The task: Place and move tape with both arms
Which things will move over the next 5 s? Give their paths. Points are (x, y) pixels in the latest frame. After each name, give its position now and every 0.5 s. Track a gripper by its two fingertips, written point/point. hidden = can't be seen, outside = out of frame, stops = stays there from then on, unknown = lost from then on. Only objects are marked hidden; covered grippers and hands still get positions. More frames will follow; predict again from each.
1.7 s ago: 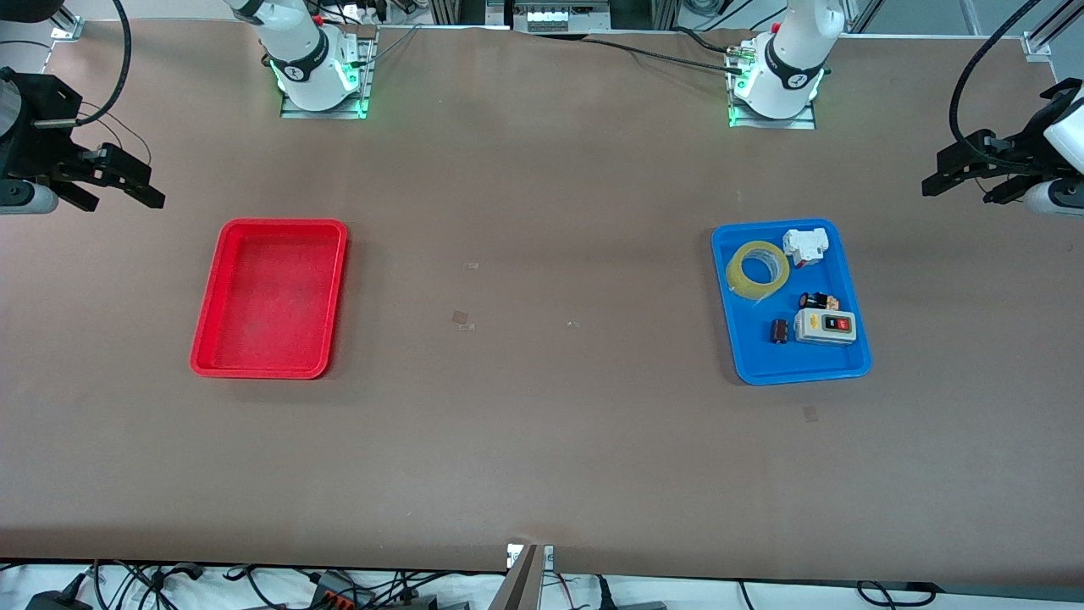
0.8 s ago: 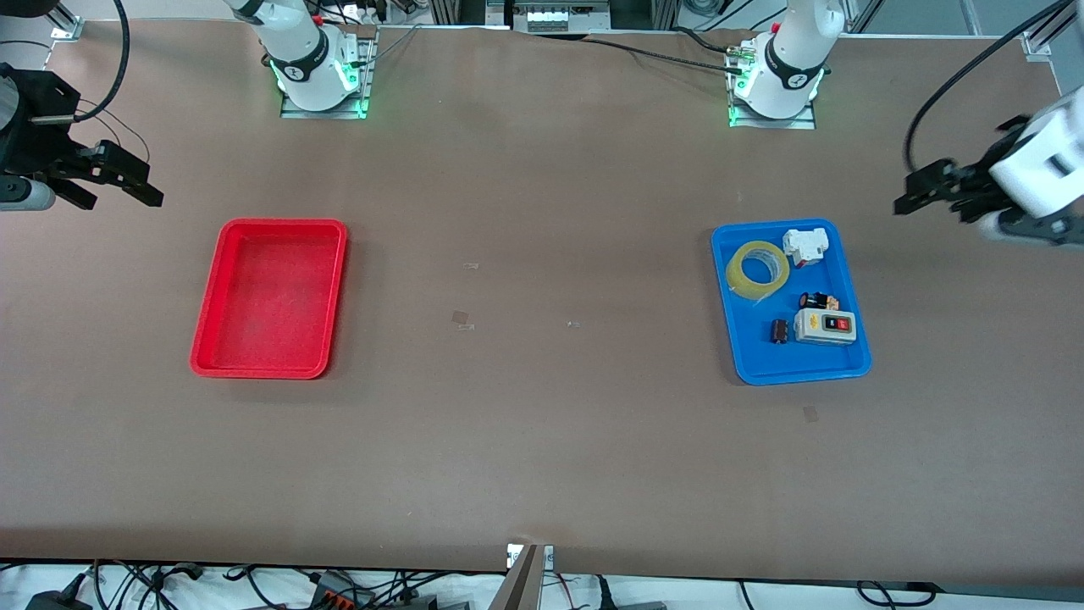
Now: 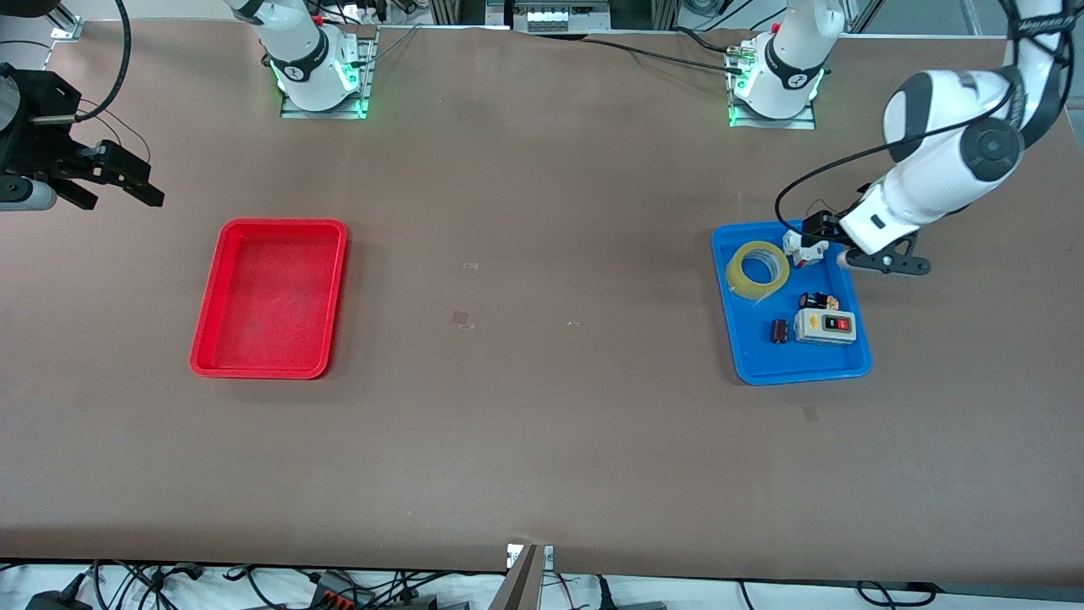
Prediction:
yellow tape roll: (757, 269) (757, 269) (757, 269) (758, 275) (685, 284) (560, 289) (516, 287) stops
robot's left gripper: (809, 241)/(857, 248) (770, 258)/(814, 263) (768, 265)/(787, 265) (784, 272)/(794, 272) (710, 278)/(720, 276) (575, 284)/(584, 281) (527, 276)/(536, 273) (526, 292)/(565, 274) (624, 311)/(668, 287) (768, 311)/(821, 291) (863, 265)/(925, 265)
robot's right gripper: (89, 199)/(153, 198) (91, 200)/(155, 199) (92, 200)/(155, 199) (92, 200)/(156, 199) (93, 200)/(157, 199) (92, 201)/(155, 199) (98, 203)/(161, 202) (104, 205)/(167, 202) (246, 244)/(300, 232) (414, 280)/(461, 272) (458, 292)/(504, 291)

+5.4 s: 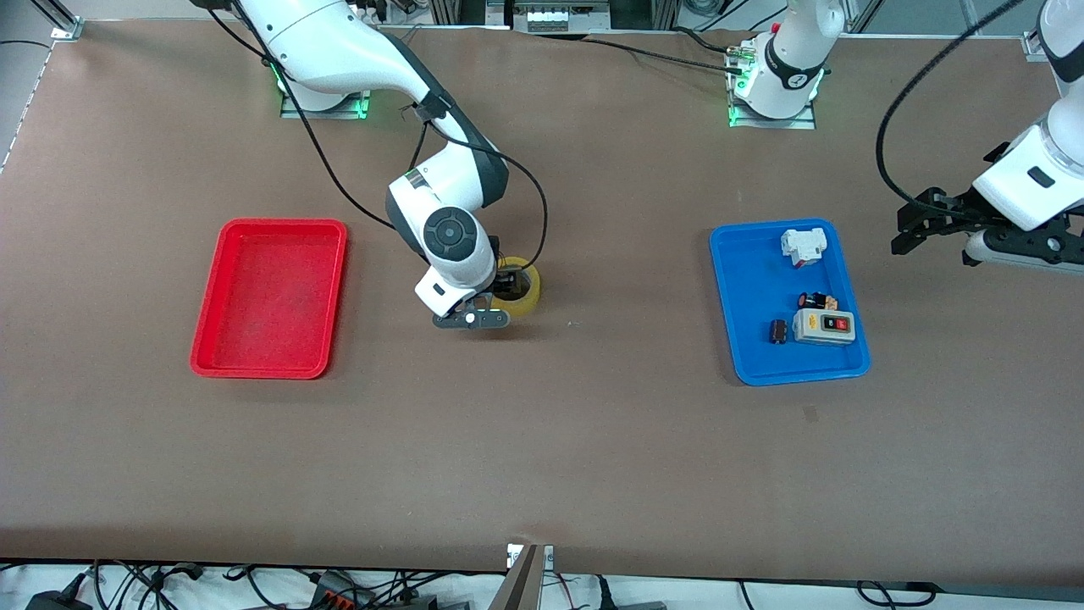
yellow tape roll: (512, 286) (512, 286) (511, 292) (474, 298) (369, 315) (302, 312) (261, 308) (266, 302) (272, 296) stops
robot's left gripper: (902, 245)/(972, 255) (905, 234)/(979, 245) (894, 231)/(965, 241) (889, 218)/(958, 227) (896, 215)/(964, 223) (901, 215)/(969, 221) (899, 220)/(967, 225) (890, 229)/(956, 234) stops
robot's right gripper: (462, 296)/(507, 295) (467, 293)/(511, 292) (484, 294)/(496, 293) (477, 298)/(488, 298) (334, 316)/(346, 316) (271, 311)/(282, 312) (231, 307)/(242, 308) (246, 295)/(257, 296) (163, 279)/(215, 283) (88, 244)/(149, 249) (69, 239)/(132, 241)

